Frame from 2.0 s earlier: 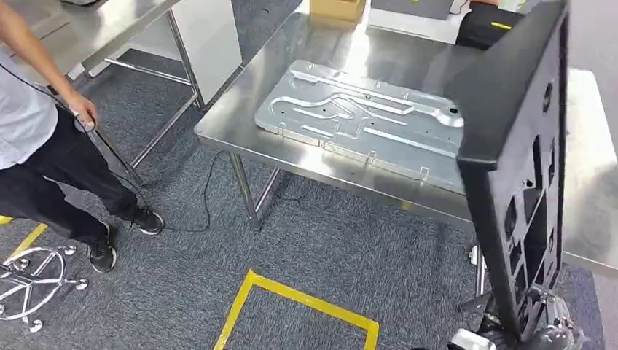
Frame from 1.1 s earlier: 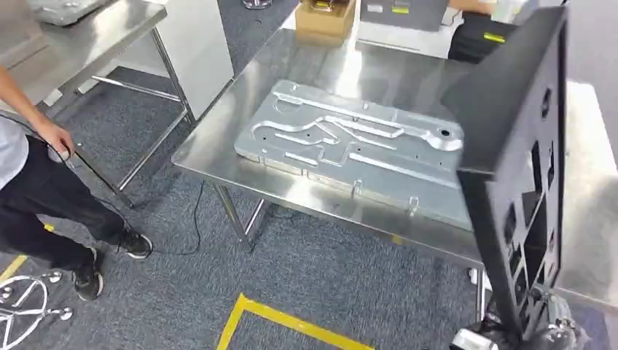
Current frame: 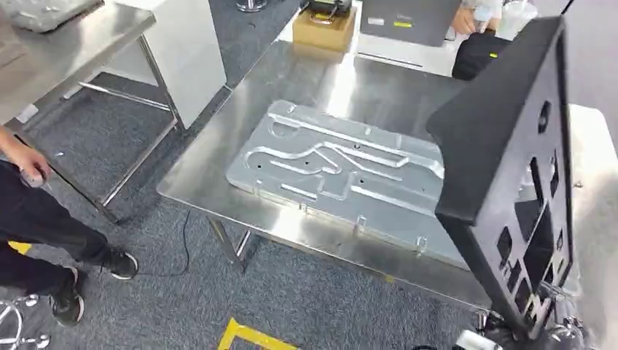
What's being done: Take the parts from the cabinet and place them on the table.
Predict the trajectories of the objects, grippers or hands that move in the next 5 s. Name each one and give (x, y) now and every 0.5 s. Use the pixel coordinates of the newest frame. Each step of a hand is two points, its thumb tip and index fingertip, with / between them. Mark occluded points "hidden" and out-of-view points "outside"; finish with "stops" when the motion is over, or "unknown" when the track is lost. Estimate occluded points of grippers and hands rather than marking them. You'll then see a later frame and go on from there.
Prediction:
black plastic license plate holder: (509, 183) (502, 189) (428, 205) (403, 212) (414, 216) (431, 220) (448, 224) (439, 227) (431, 224) (431, 221) (429, 219)
right robot hand: (513, 290)/(542, 284) (514, 289)/(543, 283) (498, 279)/(510, 266) (477, 266)/(486, 248) (470, 259)/(481, 238) (467, 255)/(481, 232) (464, 250)/(480, 226) (439, 268)/(466, 215) (429, 290)/(496, 224) (463, 311)/(543, 239) (479, 322)/(566, 247)
human hand on the left: (38, 178)/(47, 180) (18, 202)/(36, 200) (22, 203)/(39, 202) (23, 208)/(40, 207) (25, 210)/(43, 209) (28, 210)/(45, 208) (31, 210)/(48, 208) (25, 215)/(43, 213) (19, 214)/(36, 212) stops

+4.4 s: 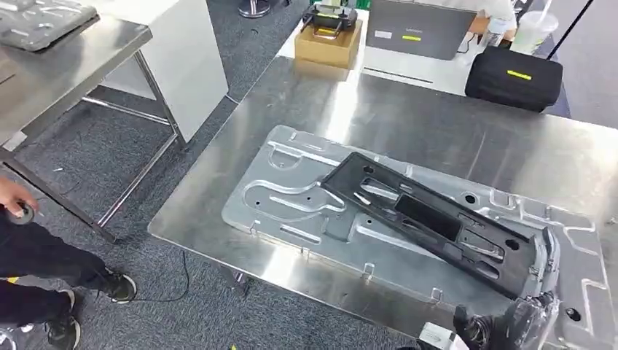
black plastic license plate holder: (432, 221) (429, 220) (427, 218) (427, 215) (433, 205) (423, 189) (425, 172) (418, 152) (416, 133) (404, 116) (397, 108)
right robot hand: (460, 309)/(539, 238) (476, 320)/(561, 245) (492, 330)/(584, 252) (500, 335)/(594, 256) (502, 335)/(593, 257) (500, 335)/(594, 256) (501, 335)/(591, 259) stops
human hand on the left: (20, 214)/(38, 211) (20, 214)/(38, 212) (20, 214)/(38, 212) (21, 210)/(38, 209) (31, 197)/(46, 198) (37, 188)/(51, 189) (50, 171)/(63, 172) (64, 155)/(77, 156) (78, 137)/(90, 138) (78, 132)/(89, 133) (74, 129)/(85, 130)

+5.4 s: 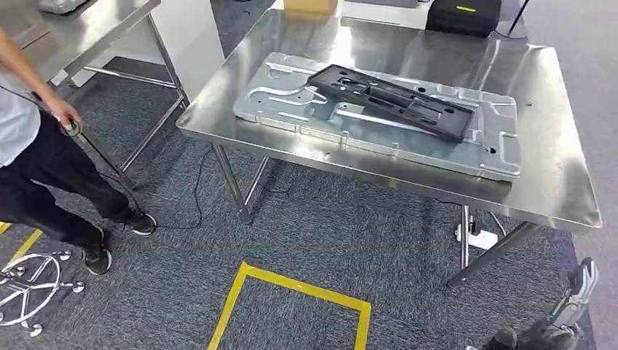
black plastic license plate holder: (392, 101) (349, 93) (305, 88) (262, 87) (203, 96) (161, 106) (106, 131) (52, 156) hidden hidden hidden
right robot hand: (504, 332)/(588, 260) (512, 332)/(589, 267) (515, 336)/(578, 287) (512, 346)/(551, 327) outside outside outside outside outside outside outside

